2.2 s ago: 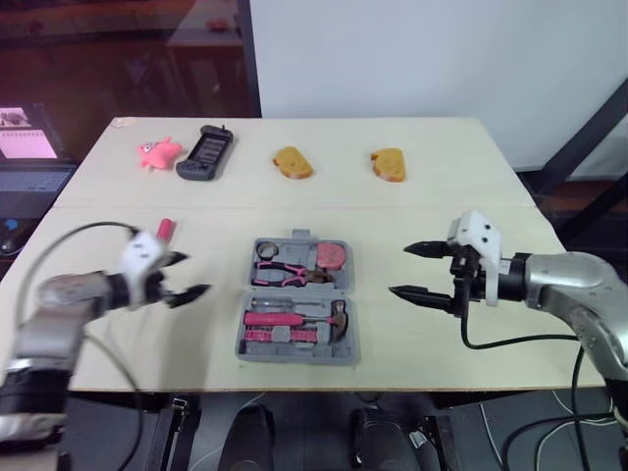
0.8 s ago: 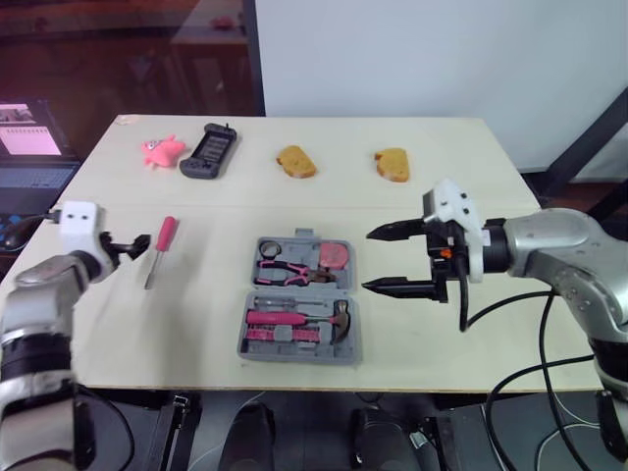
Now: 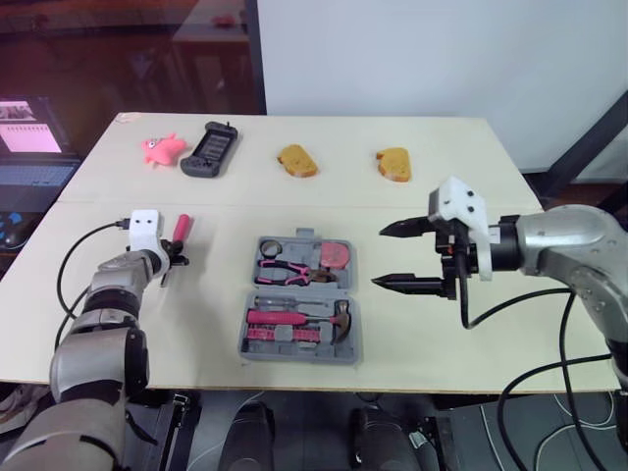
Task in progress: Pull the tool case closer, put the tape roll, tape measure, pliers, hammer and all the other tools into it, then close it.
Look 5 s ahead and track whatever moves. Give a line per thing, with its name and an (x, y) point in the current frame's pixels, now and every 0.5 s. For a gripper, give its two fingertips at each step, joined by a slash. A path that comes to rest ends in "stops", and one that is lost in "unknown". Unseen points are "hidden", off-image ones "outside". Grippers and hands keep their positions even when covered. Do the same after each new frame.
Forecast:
pink-handled screwdriver: (177, 245) (174, 257) (173, 303) (173, 309) stops
left gripper: (188, 262)/(169, 251) (184, 269)/(172, 263) (187, 301)/(168, 299) (196, 273)/(162, 268) (204, 237)/(165, 229) (222, 264)/(177, 272) (200, 286)/(162, 290) (195, 286)/(164, 285) (190, 286)/(168, 282) (184, 292)/(163, 287) (177, 300)/(155, 293)
right gripper: (371, 281)/(379, 233) (374, 283)/(382, 235) (368, 291)/(372, 243) (364, 291)/(367, 243) (361, 294)/(362, 243) (359, 299)/(360, 247) stops

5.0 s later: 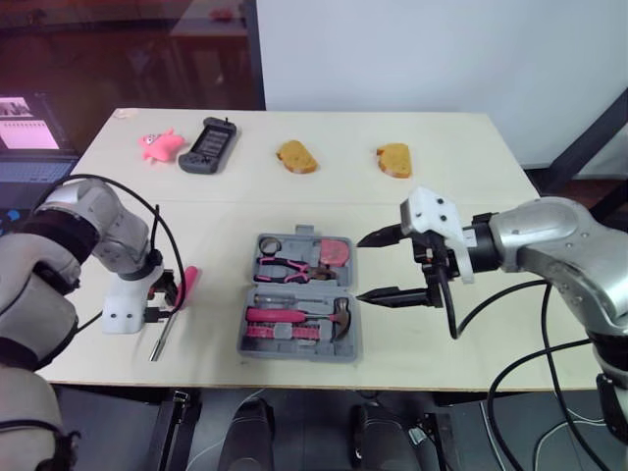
pink-handled screwdriver: (178, 308) (178, 308) (178, 308) (178, 308) (178, 308) (178, 308) (178, 308) (178, 308) (177, 317) (156, 300) (175, 306)
left gripper: (177, 300)/(155, 293) (186, 289)/(163, 285) (223, 277)/(202, 274) (154, 339)/(160, 294) (145, 316)/(164, 281) (154, 300)/(188, 285) (167, 299)/(199, 295) (172, 297)/(196, 298) (173, 305)/(186, 305) (148, 306)/(149, 300) (184, 314)/(174, 308)
right gripper: (355, 297)/(356, 245) (357, 298)/(358, 246) (357, 300)/(359, 248) (350, 307)/(351, 254) (342, 312)/(346, 259) (344, 313)/(351, 261) (348, 310)/(356, 258) (350, 305)/(359, 254) (351, 304)/(359, 253) (346, 308)/(350, 256) (342, 310)/(343, 257)

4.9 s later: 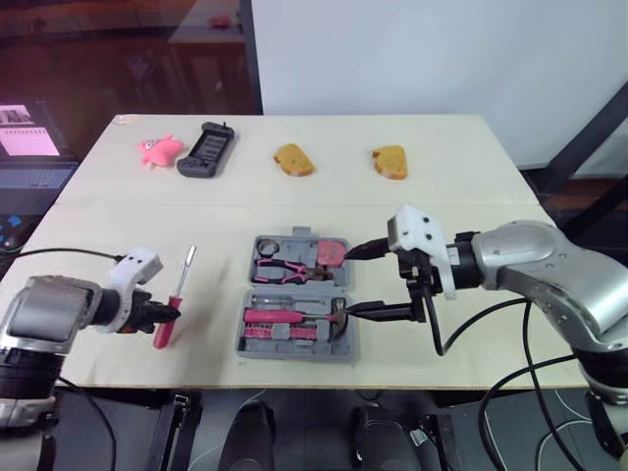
pink-handled screwdriver: (173, 305) (185, 307) (182, 308) (182, 308) (182, 308) (182, 308) (182, 308) (183, 330) (179, 333) (191, 325) (222, 300)
left gripper: (182, 315)/(172, 309) (192, 311)/(182, 305) (178, 264)/(145, 256) (182, 270)/(150, 262) (190, 289)/(165, 282) (195, 302)/(177, 296) (195, 306)/(182, 300) (198, 333)/(183, 320) (198, 337)/(180, 322) (202, 326)/(194, 318) (229, 304)/(224, 294)
right gripper: (342, 310)/(343, 257) (341, 309)/(343, 256) (346, 312)/(348, 259) (346, 315)/(347, 262) (345, 317)/(345, 264) (344, 318)/(344, 265) (344, 319)/(344, 265) (344, 320)/(346, 266) (344, 320)/(347, 267) (354, 325)/(357, 271) (379, 338)/(382, 284)

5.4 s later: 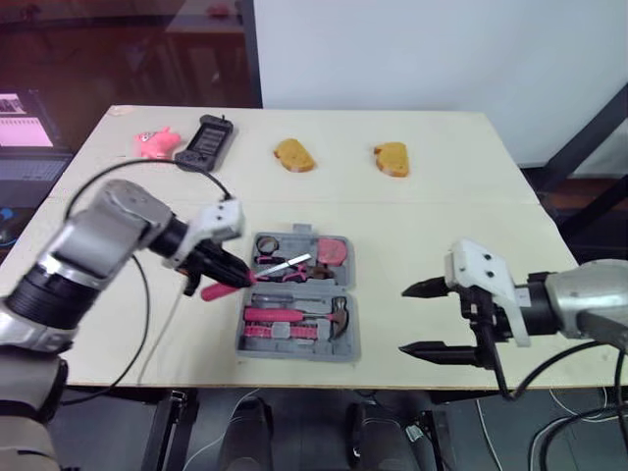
pink-handled screwdriver: (247, 280) (287, 321) (277, 338) (283, 321) (277, 327) (282, 331) (286, 334) (289, 336) (292, 339) (293, 341) (294, 344)
left gripper: (251, 286)/(248, 275) (291, 329)/(291, 318) (278, 344)/(279, 335) (284, 330)/(287, 319) (275, 335)/(280, 325) (280, 339)/(285, 329) (285, 342)/(289, 332) (289, 345)/(292, 335) (292, 348)/(295, 337) (295, 351)/(297, 339) (297, 354)/(299, 341)
right gripper: (398, 348)/(401, 294) (403, 368)/(411, 311) (396, 370)/(405, 313) (392, 362)/(400, 308) (387, 354)/(396, 301) (383, 352)/(393, 300) (382, 347)/(392, 296) (381, 342)/(391, 292) (379, 339)/(390, 289) stops

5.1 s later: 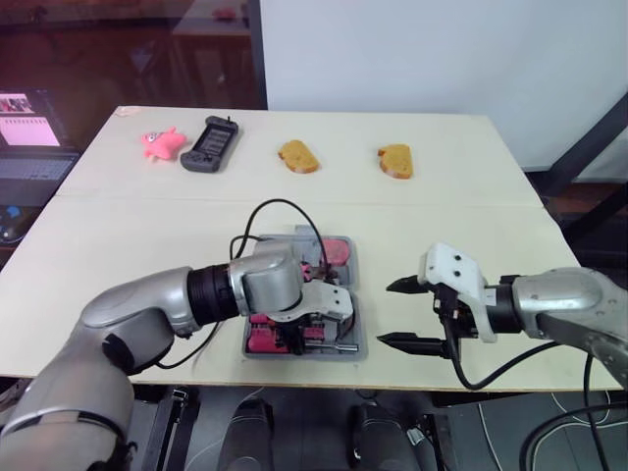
pink-handled screwdriver: (294, 344) (295, 345) (295, 345) (295, 345) (295, 345) (295, 345) (295, 345) (295, 345) (296, 346) (296, 350) (297, 357)
left gripper: (297, 354)/(299, 341) (292, 327)/(302, 311) (295, 315)/(304, 301) (301, 312)/(306, 304) (308, 310)/(307, 306) (218, 286)/(217, 283) (206, 298)/(205, 295) (233, 294)/(232, 291) (252, 292)/(251, 289) (261, 292)/(260, 290) (262, 297)/(261, 295)
right gripper: (376, 338)/(386, 288) (377, 342)/(384, 291) (378, 343)/(383, 291) (377, 343)/(382, 290) (377, 342)/(382, 288) (388, 328)/(390, 315) (381, 299)/(382, 296) (370, 292)/(371, 289) (350, 288)/(351, 287) (348, 293)/(349, 291) (349, 299)/(350, 296)

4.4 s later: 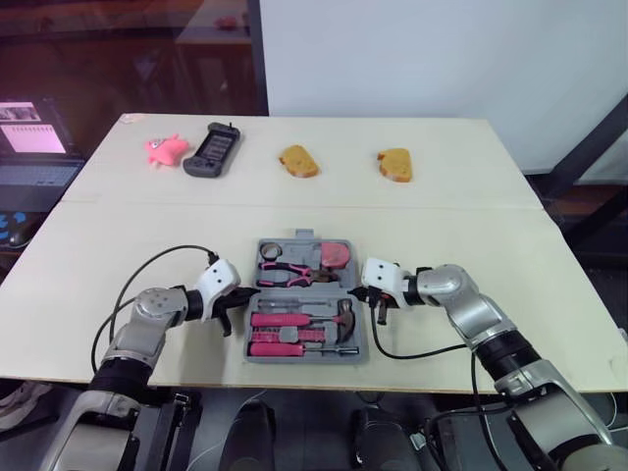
pink-handled screwdriver: (296, 349) (296, 352) (301, 375) (302, 389) (297, 388) (293, 383) (288, 378) stops
grey tool case: (305, 302) (306, 304) (309, 323) (309, 334) (306, 333) (302, 329) (298, 326) stops
left gripper: (261, 291)/(260, 289) (262, 293)/(261, 291) (263, 312)/(262, 309) (262, 323)/(261, 320) (258, 322)/(257, 319) (254, 317)/(253, 315) (251, 313)/(250, 311) (260, 325)/(259, 322) (272, 341)/(271, 337) (282, 353)/(281, 349) (283, 352)/(282, 348)
right gripper: (347, 292)/(348, 290) (348, 295)/(349, 293) (353, 311)/(354, 309) (354, 322)/(355, 319) (349, 321)/(350, 319) (345, 318)/(346, 316) (340, 315)/(341, 313) (344, 312)/(350, 305) (349, 309)/(363, 296) (349, 303)/(367, 287) (329, 282)/(340, 272)

